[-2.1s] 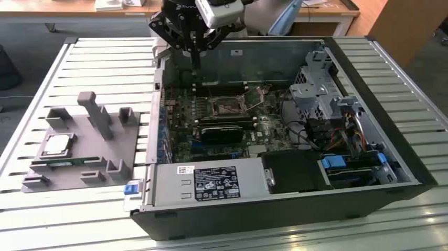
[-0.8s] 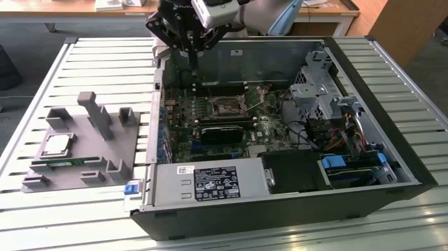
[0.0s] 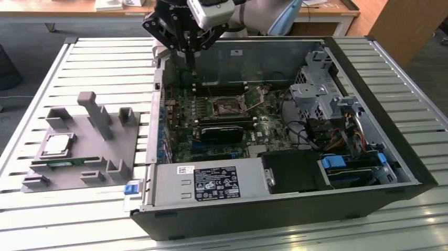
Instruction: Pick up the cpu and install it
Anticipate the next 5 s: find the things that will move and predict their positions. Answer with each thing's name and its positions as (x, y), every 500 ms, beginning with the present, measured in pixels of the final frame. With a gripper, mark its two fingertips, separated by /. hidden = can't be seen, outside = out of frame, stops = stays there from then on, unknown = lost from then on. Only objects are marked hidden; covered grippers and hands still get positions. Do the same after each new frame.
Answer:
gripper: (193, 72)/(192, 72) (191, 72)/(191, 72) (189, 72)/(189, 72) (188, 72)/(187, 72) (186, 72)/(186, 72) (185, 72)/(184, 72) (183, 72)/(183, 72) (181, 72)/(181, 72) (179, 73)/(179, 73) (177, 73)/(176, 73) (175, 73)/(174, 73)

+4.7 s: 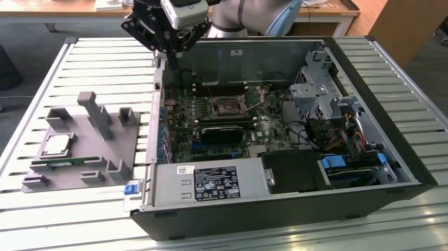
gripper: (176, 73)/(176, 73) (174, 73)/(174, 73) (172, 73)/(171, 73) (170, 73)/(170, 73) (169, 73)/(169, 73) (168, 73)/(168, 73) (167, 74)/(167, 74) (166, 74)/(166, 74) (164, 74)/(164, 74) stops

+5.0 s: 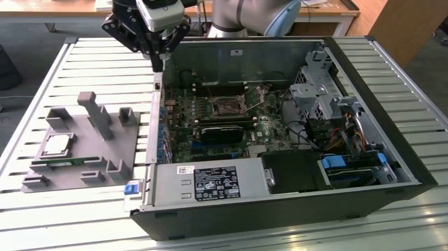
gripper: (161, 74)/(161, 74) (158, 74)/(158, 74) (155, 75)/(154, 75) (149, 75)/(148, 75) (144, 75)/(143, 75) (140, 75)/(139, 75) (136, 75)/(136, 75) (133, 76)/(133, 76) (130, 76)/(130, 76) (127, 76)/(126, 76) (124, 76)/(123, 76)

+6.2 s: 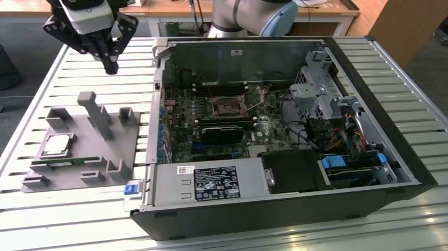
gripper: (116, 77)/(116, 77) (113, 77)/(112, 77) (109, 77)/(109, 77) (106, 77)/(106, 77) (103, 77)/(102, 77) (99, 77)/(99, 77) (96, 78)/(95, 78) (92, 78)/(92, 78) (88, 78)/(88, 78) (84, 78)/(84, 78) (80, 79)/(79, 79)

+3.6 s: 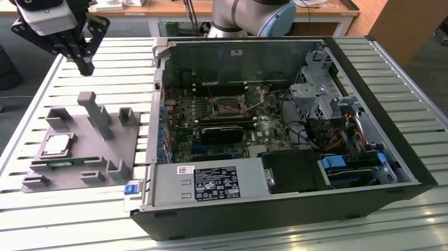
gripper: (91, 78)/(91, 78) (87, 78)/(87, 78) (83, 78)/(83, 78) (79, 79)/(79, 79) (76, 79)/(76, 79) (72, 79)/(72, 79) (69, 79)/(69, 79) (66, 80)/(66, 80) (63, 80)/(63, 80) (60, 80)/(59, 80) (57, 80)/(56, 80)

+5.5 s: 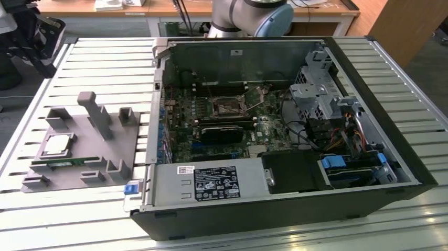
gripper: (53, 81)/(53, 81) (50, 81)/(50, 81) (47, 81)/(46, 81) (44, 81)/(43, 81) (41, 81)/(40, 81) (37, 82)/(37, 82) (34, 82)/(34, 82) (31, 82)/(30, 82) (26, 82)/(26, 82) (22, 83)/(22, 83) (18, 83)/(18, 83)

